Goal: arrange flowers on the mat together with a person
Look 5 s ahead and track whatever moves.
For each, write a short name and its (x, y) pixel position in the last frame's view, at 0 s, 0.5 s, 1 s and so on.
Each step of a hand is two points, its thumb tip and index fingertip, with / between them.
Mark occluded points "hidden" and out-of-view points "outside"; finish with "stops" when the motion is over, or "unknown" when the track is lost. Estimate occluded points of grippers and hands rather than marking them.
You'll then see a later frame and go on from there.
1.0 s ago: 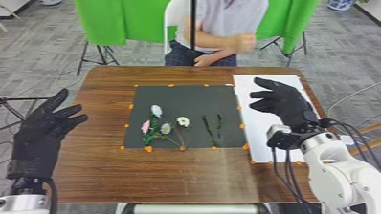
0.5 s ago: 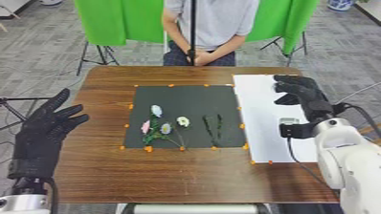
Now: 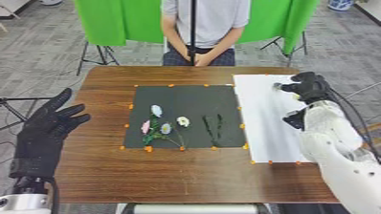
yellow flower head: (297, 96) hidden hidden hidden hidden hidden hidden hidden (219, 105) (208, 118) (210, 119)
right black-gloved robot hand: (282, 87)/(292, 78) (286, 90)/(295, 81) (290, 93)/(298, 84) (294, 96)/(301, 87) (291, 97)/(298, 88) (293, 102)/(298, 92) (280, 100)/(284, 90) (246, 98)/(249, 89) (218, 104)/(220, 97) (207, 116)/(209, 110) (207, 116)/(210, 110)

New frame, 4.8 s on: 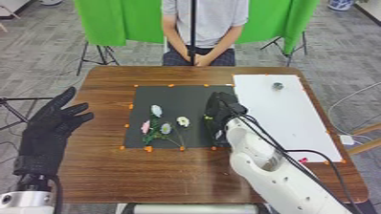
grey-blue flower head: (277, 87) (277, 87) (277, 87) hidden hidden (232, 124) stops
left black-gloved robot hand: (74, 89)/(88, 105) (74, 90)/(88, 106) (74, 91)/(87, 108) (69, 96)/(82, 113) (70, 97)/(83, 114) (71, 96)/(84, 112) (73, 95)/(86, 111) (75, 96)/(88, 112) stops
right black-gloved robot hand: (207, 117)/(210, 111) (206, 115)/(210, 109) (210, 97)/(220, 94) (242, 83)/(241, 94) (246, 77)/(243, 92) (244, 77)/(240, 92) (244, 79)/(239, 94) (243, 81)/(239, 96) (242, 82)/(238, 98) stops
human hand on the left: (202, 58)/(205, 64) (202, 58)/(205, 64) (202, 58)/(205, 64) (215, 45)/(217, 51) (264, 75)/(269, 77) (243, 111)/(243, 117) (222, 93)/(222, 100) (206, 62)/(208, 68) (202, 54)/(203, 62) (201, 54)/(202, 62) (191, 50)/(192, 57)
human hand on the right: (193, 57)/(191, 64) (193, 57)/(191, 64) (193, 57)/(191, 64) (195, 60)/(194, 65) (195, 60)/(194, 65) (195, 60)/(194, 65) (193, 58)/(192, 63) (191, 55)/(189, 61) (191, 53)/(189, 60) (191, 53)/(189, 61) (202, 49)/(200, 56)

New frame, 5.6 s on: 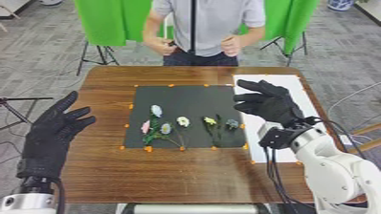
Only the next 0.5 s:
human hand on the left: (172, 42)/(175, 48) (154, 112)/(149, 118)
human hand on the right: (223, 40)/(222, 45) (167, 94)/(165, 101)

